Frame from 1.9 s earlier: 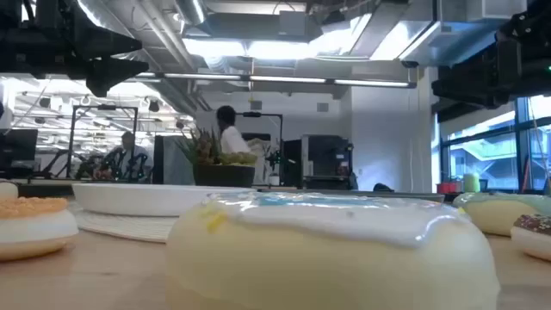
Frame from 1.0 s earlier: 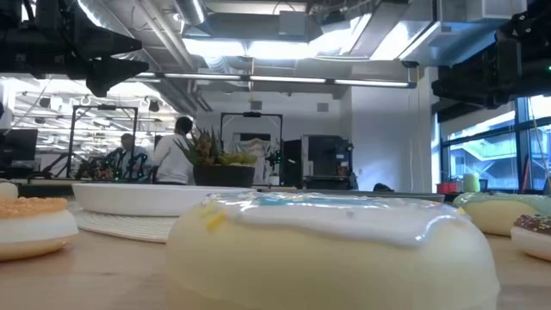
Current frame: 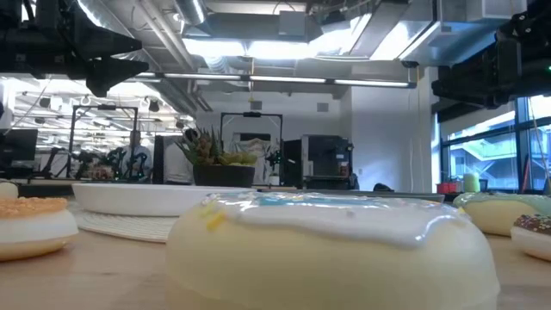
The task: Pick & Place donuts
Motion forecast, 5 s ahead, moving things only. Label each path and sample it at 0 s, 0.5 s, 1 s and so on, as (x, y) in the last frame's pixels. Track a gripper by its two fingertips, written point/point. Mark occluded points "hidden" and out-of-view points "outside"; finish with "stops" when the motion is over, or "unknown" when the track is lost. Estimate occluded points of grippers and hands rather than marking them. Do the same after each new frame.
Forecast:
green-iced donut: (506, 214) (506, 214) (506, 214) (506, 214) (506, 214) (506, 214) (506, 214) (506, 214) (506, 214) (506, 207) (460, 182)
robot's right gripper: (430, 86)/(432, 92) (430, 86)/(432, 92) (430, 86)/(432, 92) (430, 86)/(432, 92) (431, 80)/(432, 93) (450, 47)/(436, 69) (462, 39)/(437, 67) (451, 79)/(433, 101) (519, 178)/(488, 192) (502, 214)/(477, 215) (504, 219)/(490, 218)

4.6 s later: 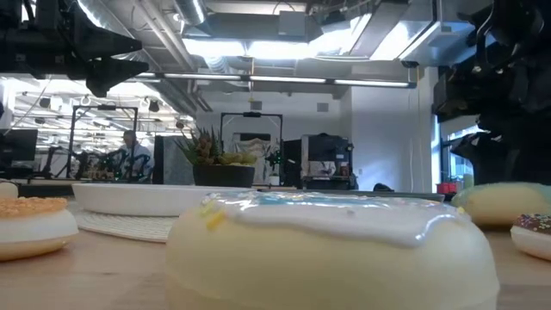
green-iced donut: (505, 205) (449, 176) (393, 147) (351, 161) (345, 189) (344, 190) (336, 188) stops
gray plate: (355, 201) (355, 201) (355, 201) (355, 201) (357, 201) (363, 202) (366, 202) stops
robot's right gripper: (505, 217)/(483, 218) (507, 217)/(495, 217) (413, 136)/(410, 136) (337, 171)/(336, 168) (338, 189)/(337, 186) (340, 193)/(338, 185) (342, 175)/(337, 169) (351, 183)/(345, 178) (362, 153)/(352, 152) (347, 185)/(335, 176) (350, 202)/(338, 191)

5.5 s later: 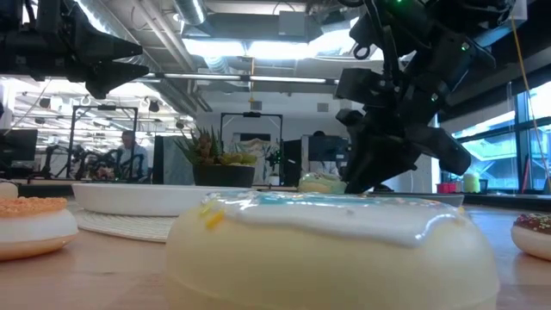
green-iced donut: (333, 188) (336, 177) (340, 183) (340, 183) (339, 190) (343, 193) stops
robot's left gripper: (149, 71)/(143, 54) (149, 72)/(143, 54) (149, 73)/(144, 55) (149, 72)/(144, 55) (149, 73)/(144, 55) (149, 72)/(144, 55) (149, 71)/(144, 54) (149, 70)/(141, 49) (158, 65)/(154, 44) (119, 98)/(122, 88) (2, 144)/(10, 147)
robot's right gripper: (345, 196)/(342, 193) (351, 176)/(348, 175) (352, 182)/(349, 180) (353, 183)/(348, 180) (355, 181)/(346, 175) (383, 151)/(373, 148) (338, 71)/(336, 75) (328, 71)/(328, 72) (360, 94)/(360, 100) (369, 94)/(368, 100) (368, 94)/(368, 100)

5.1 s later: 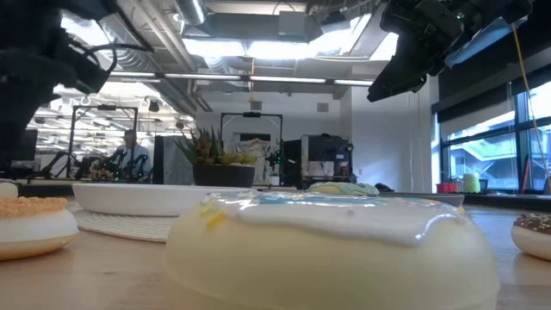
chocolate donut with pink drizzle: (2, 193) (2, 193) (2, 193) (3, 193) (3, 193) (2, 193) (2, 193) (57, 157) (172, 100) (245, 73) (275, 63)
robot's left gripper: outside/(0, 152) outside outside outside (7, 166)/outside outside outside (62, 151)/(61, 152) (199, 69)/(201, 68) (253, 52)/(257, 52) (260, 63)/(264, 62)
robot's right gripper: (368, 94)/(368, 100) (367, 92)/(366, 98) (367, 92)/(367, 99) (368, 94)/(368, 100) (369, 95)/(369, 101) (369, 95)/(369, 101) (370, 95)/(369, 101) (370, 96)/(369, 102) (346, 83)/(345, 90) (307, 66)/(309, 68) (303, 71)/(307, 78)

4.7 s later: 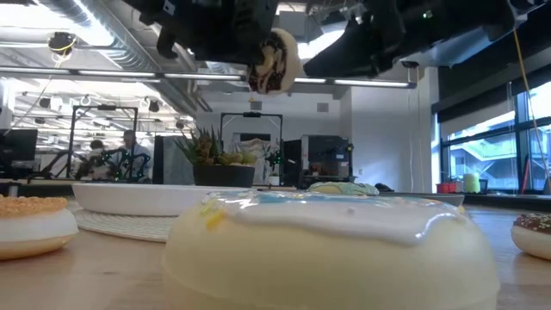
chocolate donut with pink drizzle: (274, 62) (275, 64) (276, 65) (278, 64) (279, 64) (281, 64) (282, 64) (317, 65) (357, 111) (379, 144) (380, 151)
robot's left gripper: (258, 62)/(262, 61) (260, 64)/(264, 64) (260, 65)/(264, 65) (262, 64)/(266, 63) (264, 65)/(268, 64) (264, 65)/(268, 64) (264, 66)/(271, 64) (243, 30)/(262, 22) (235, 9)/outside (236, 9)/outside (238, 12)/(255, 2)
robot's right gripper: (304, 70)/(307, 74) (303, 70)/(308, 80) (303, 65)/(303, 78) (294, 49)/(300, 66) (293, 55)/(298, 67) (294, 59)/(297, 64) (296, 62)/(296, 63) (321, 54)/(321, 55) (392, 108)/(391, 110) (403, 123)/(402, 125) (402, 126)/(401, 128)

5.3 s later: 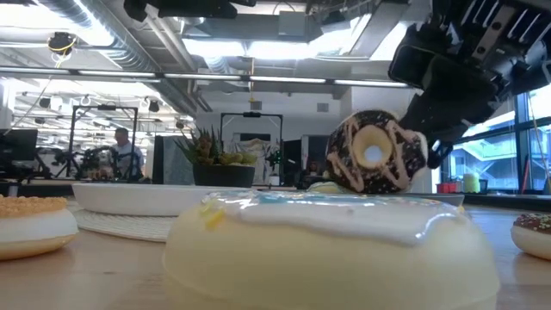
chocolate donut with pink drizzle: (377, 154) (373, 167) (375, 175) (377, 182) (379, 189) stops
robot's left gripper: (238, 13)/(255, 2) (238, 13)/(255, 2) (238, 13)/(255, 2) (241, 13)/(257, 2) (242, 15)/(259, 5) (241, 21)/(257, 13) (243, 22)/(259, 13) (249, 26)/(264, 17) (266, 25)/(278, 8) (256, 19)/outside (123, 138)/(97, 113)
robot's right gripper: (397, 134)/(396, 136) (395, 155)/(394, 157) (403, 152)/(393, 169) (417, 178)/(407, 193) (392, 148)/(386, 151) (363, 130)/(358, 134) (378, 162)/(371, 165) (383, 168)/(374, 171) (379, 176)/(370, 178) (386, 141)/(376, 146) (385, 145)/(376, 149)

